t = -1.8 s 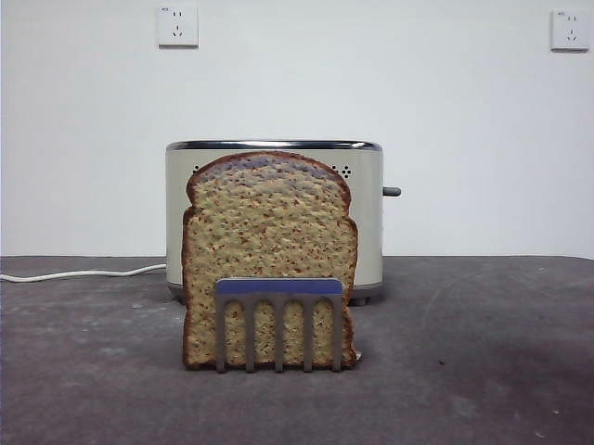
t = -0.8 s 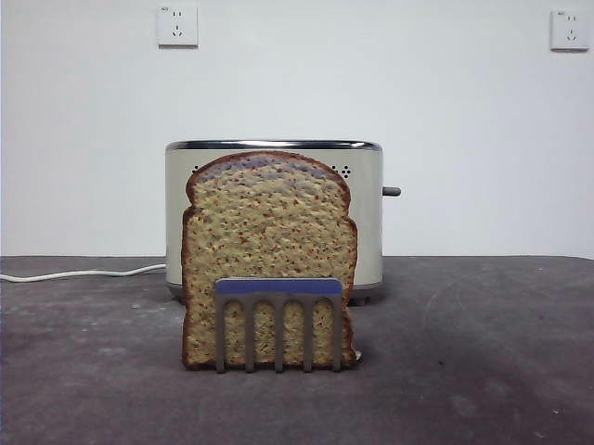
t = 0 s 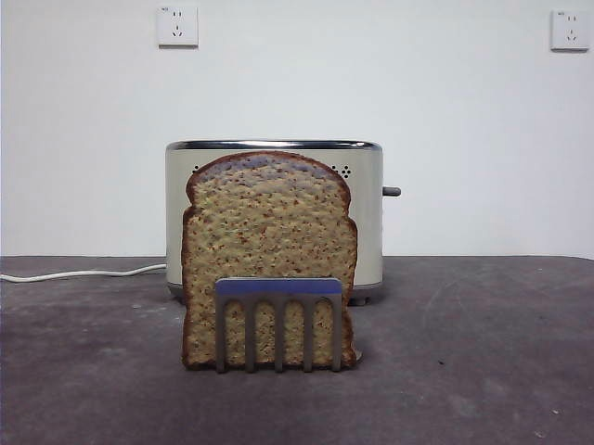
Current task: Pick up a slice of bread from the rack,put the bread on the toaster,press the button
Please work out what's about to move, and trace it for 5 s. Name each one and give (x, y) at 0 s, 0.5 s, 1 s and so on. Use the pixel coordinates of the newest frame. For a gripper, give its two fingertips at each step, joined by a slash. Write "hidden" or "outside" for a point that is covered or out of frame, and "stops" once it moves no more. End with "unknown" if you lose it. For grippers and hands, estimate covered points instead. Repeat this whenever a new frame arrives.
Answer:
slice of bread: (269, 261) (269, 261) (269, 261) (269, 261) (269, 261) (281, 193) (280, 40) (266, 41) (262, 78) (271, 95) (273, 95)
left gripper: outside outside outside (273, 162)/(277, 139) (276, 196)/(278, 179) (287, 134)/(286, 126) outside (257, 22)/(257, 19) (262, 47)/(262, 44) (274, 72)/(274, 69) (282, 85)/(281, 81)

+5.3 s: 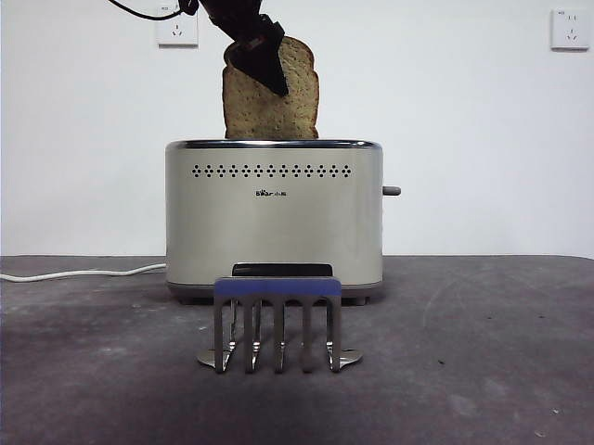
slice of bread: (271, 91) (269, 143) (269, 155) (269, 155) (269, 164) (268, 187) (269, 158) (266, 153) stops
gray toaster lever: (392, 192) (392, 193) (393, 193) (393, 193) (393, 204) (393, 229) (393, 196) (392, 191) stops
left gripper: (284, 95)/(282, 89) (270, 23)/(268, 19) outside outside outside outside outside outside outside outside outside
right gripper: outside (497, 47)/(496, 44) (426, 103)/(424, 100) (394, 168)/(393, 165) (385, 194)/(384, 191) (384, 222)/(383, 219) (394, 186)/(393, 183) (443, 18)/(442, 14) outside outside outside

